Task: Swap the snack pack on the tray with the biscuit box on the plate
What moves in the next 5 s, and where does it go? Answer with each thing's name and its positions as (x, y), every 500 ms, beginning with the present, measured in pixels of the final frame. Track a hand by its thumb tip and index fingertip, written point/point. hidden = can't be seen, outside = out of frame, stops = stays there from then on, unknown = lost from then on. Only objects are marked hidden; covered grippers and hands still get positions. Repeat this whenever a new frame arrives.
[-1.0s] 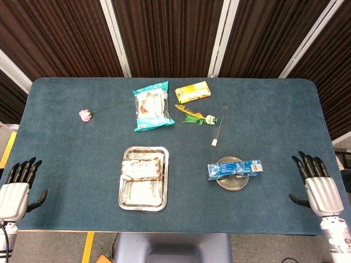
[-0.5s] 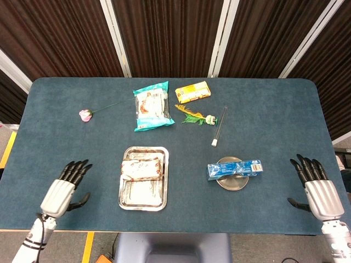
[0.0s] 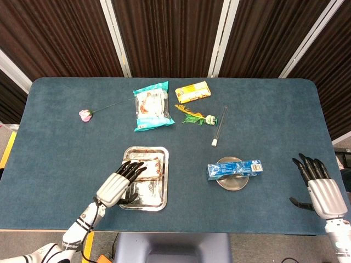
brown and white snack pack: (141, 169) (141, 169) (146, 162) (168, 140) (182, 140) (186, 144) stops
blue biscuit box: (235, 169) (235, 169) (235, 169) (235, 169) (235, 169) (235, 169) (235, 169) (234, 168) (228, 164) (206, 194) (199, 207)
left robot hand: (137, 194)/(146, 168) (139, 184)/(150, 159) (143, 173)/(149, 153) (164, 150)/(169, 132) (181, 146)/(189, 124) (172, 156)/(183, 132) (118, 174)/(127, 148) (86, 182)/(92, 154) (84, 182)/(88, 153) (79, 184)/(82, 155) (76, 183)/(79, 154)
right robot hand: (290, 198)/(293, 159) (292, 199)/(295, 158) (292, 198)/(295, 158) (295, 192)/(302, 152) (297, 190)/(305, 149) (285, 193)/(288, 153) (258, 190)/(252, 155) (238, 180)/(232, 156) (229, 174)/(226, 154) (211, 203)/(203, 184) (217, 215)/(199, 184)

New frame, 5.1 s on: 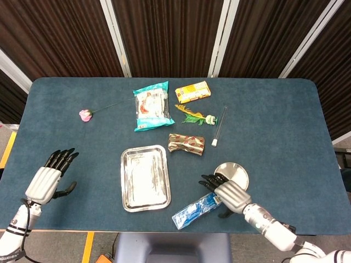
brown and white snack pack: (186, 144) (186, 144) (186, 144) (195, 147) (216, 160) (233, 174) (234, 175) (234, 175) (235, 174) stops
blue biscuit box: (199, 209) (199, 209) (199, 209) (199, 209) (199, 209) (199, 209) (199, 209) (199, 209) (200, 206) (200, 201) (182, 191)
left robot hand: (75, 182)/(78, 153) (74, 179)/(78, 150) (71, 176)/(73, 147) (72, 178)/(75, 149) (80, 185)/(85, 156) (95, 197)/(105, 169) (125, 214)/(140, 186) (170, 228)/(188, 201) (195, 225)/(212, 201) (206, 203)/(210, 192) (187, 194)/(190, 184)
right robot hand: (219, 216)/(199, 182) (211, 173)/(201, 137) (196, 154)/(188, 127) (203, 156)/(198, 136) (225, 168)/(219, 148) (243, 182)/(236, 161) (264, 190)/(262, 151) (299, 191)/(308, 149) (299, 193)/(305, 151) (297, 193)/(302, 151) (295, 195)/(298, 153)

